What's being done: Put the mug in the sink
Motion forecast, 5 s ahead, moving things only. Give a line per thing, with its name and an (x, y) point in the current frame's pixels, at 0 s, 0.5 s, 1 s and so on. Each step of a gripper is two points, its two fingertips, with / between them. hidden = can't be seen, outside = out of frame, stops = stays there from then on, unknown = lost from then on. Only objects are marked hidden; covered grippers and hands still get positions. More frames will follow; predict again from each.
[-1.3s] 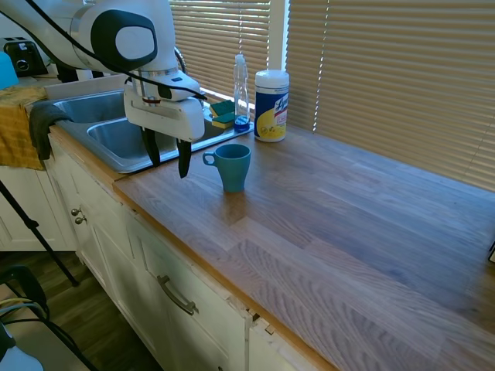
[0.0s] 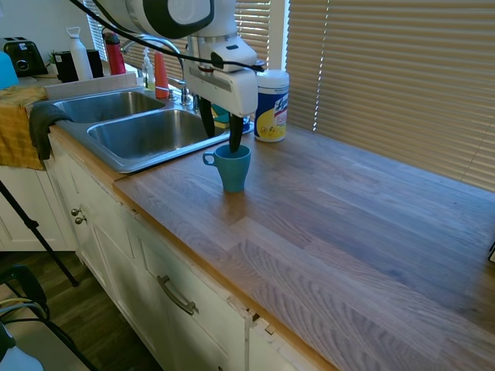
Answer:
teal mug: (230, 167) (231, 167) (232, 167) (232, 167) (233, 167) (213, 144) (193, 121) (176, 101) (168, 99) (161, 102) (160, 131)
gripper: (236, 148)/(215, 134) (256, 166)/(237, 151) (257, 182)/(239, 166) (257, 180)/(245, 169) (253, 176)/(247, 171) (251, 171)/(250, 171) (212, 129)/(212, 129) (189, 105)/(188, 105) (174, 97)/(174, 97) (173, 102)/(172, 102) (170, 133)/(170, 133)

